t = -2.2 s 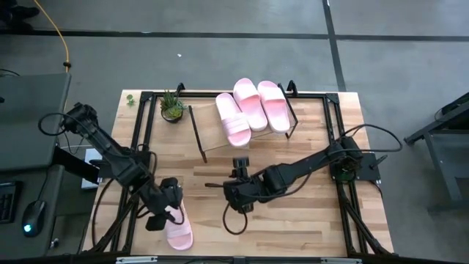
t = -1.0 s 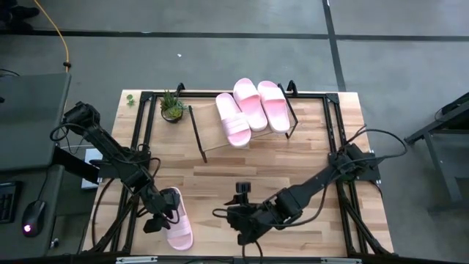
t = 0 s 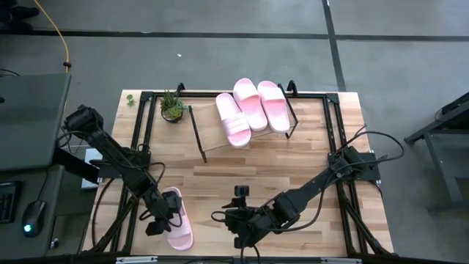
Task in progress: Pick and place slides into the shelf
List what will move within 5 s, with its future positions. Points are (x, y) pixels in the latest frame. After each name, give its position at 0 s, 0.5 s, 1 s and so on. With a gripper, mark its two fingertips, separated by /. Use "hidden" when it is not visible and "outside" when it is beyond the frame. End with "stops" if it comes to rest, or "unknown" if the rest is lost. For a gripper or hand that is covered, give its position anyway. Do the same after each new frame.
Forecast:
pink slide sandal: (177, 219) (177, 219) (178, 220) (181, 218) (186, 212) (199, 194) (206, 185) (207, 183) (211, 179) stops
robot's left gripper: (173, 223)/(170, 231) (174, 225)/(172, 230) (174, 227)/(173, 228) (176, 230)/(175, 231) (180, 225)/(180, 225) (196, 207)/(196, 207) (202, 196)/(202, 196) (203, 194)/(202, 195) (208, 187)/(207, 188) (208, 191)/(208, 191) (208, 191)/(208, 192)
robot's right gripper: (222, 219)/(222, 208) (222, 219)/(222, 208) (222, 219)/(222, 208) (221, 214)/(222, 204) (223, 209)/(223, 200) (224, 200)/(224, 191) (225, 198)/(225, 190) (224, 202)/(225, 194) (224, 203)/(224, 194) (224, 201)/(224, 193) (223, 192)/(224, 184)

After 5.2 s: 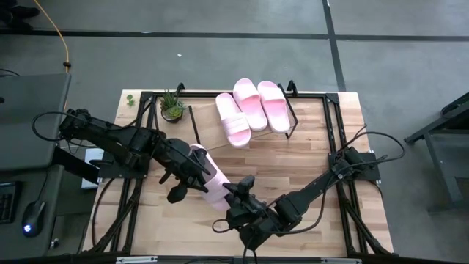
pink slide sandal: (213, 177) (211, 181) (212, 181) (212, 181) (215, 167) (218, 142) (215, 126) (211, 123) (208, 126) (207, 128) (207, 131)
robot's left gripper: (208, 191)/(208, 192) (208, 192)/(208, 192) (209, 184)/(209, 185) (209, 169)/(207, 178) (198, 146)/(197, 156) (193, 146)/(193, 154) stops
robot's right gripper: (222, 190)/(223, 182) (223, 187)/(223, 186) (223, 186)/(223, 186) (224, 185)/(224, 185) (228, 171)/(228, 171) (230, 146)/(230, 146) (224, 130)/(224, 130) (222, 119)/(222, 119) (218, 121)/(218, 121) (216, 132)/(216, 132) (219, 139)/(219, 139)

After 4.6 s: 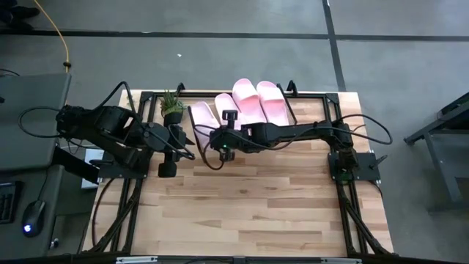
robot's left gripper: (195, 145)/(194, 154) (195, 145)/(194, 154) (195, 146)/(194, 154) (195, 146)/(194, 154) (195, 146)/(194, 154) (195, 146)/(194, 154) (193, 145)/(192, 153) (185, 141)/(185, 149) (178, 137)/(178, 145) (174, 138)/(173, 146) (168, 139)/(167, 147)
robot's right gripper: (217, 133)/(217, 133) (219, 139)/(219, 139) (221, 131)/(221, 131) (221, 136)/(221, 135) (221, 140)/(220, 132) (221, 141)/(220, 132) (225, 143)/(224, 133) (233, 143)/(232, 134) (241, 145)/(240, 134) (259, 147)/(257, 135) (278, 152)/(274, 140)

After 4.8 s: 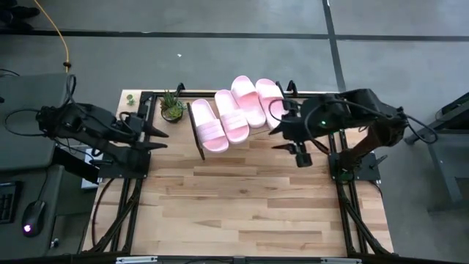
robot's left gripper: (169, 138)/(168, 145) (170, 141)/(169, 149) (172, 142)/(171, 149) (169, 143)/(167, 150) (167, 145)/(166, 152) (171, 147)/(170, 154) (173, 148)/(171, 155) (171, 146)/(170, 152) (172, 147)/(170, 154) (177, 147)/(176, 154) (178, 148)/(177, 155)
robot's right gripper: (271, 149)/(268, 137) (286, 150)/(283, 138) (296, 146)/(295, 134) (298, 147)/(297, 136) (297, 150)/(296, 139) (307, 145)/(307, 135) (310, 146)/(310, 136) (313, 151)/(312, 140) (308, 153)/(308, 143) (308, 157)/(307, 146) (307, 158)/(306, 147)

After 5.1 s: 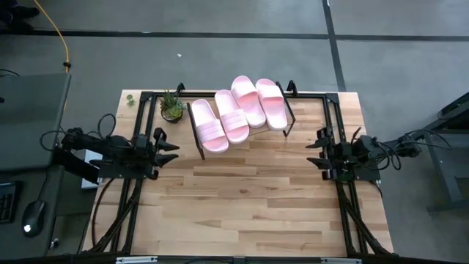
robot's right gripper: (306, 158)/(305, 148) (303, 160)/(302, 150) (297, 161)/(296, 152) stops

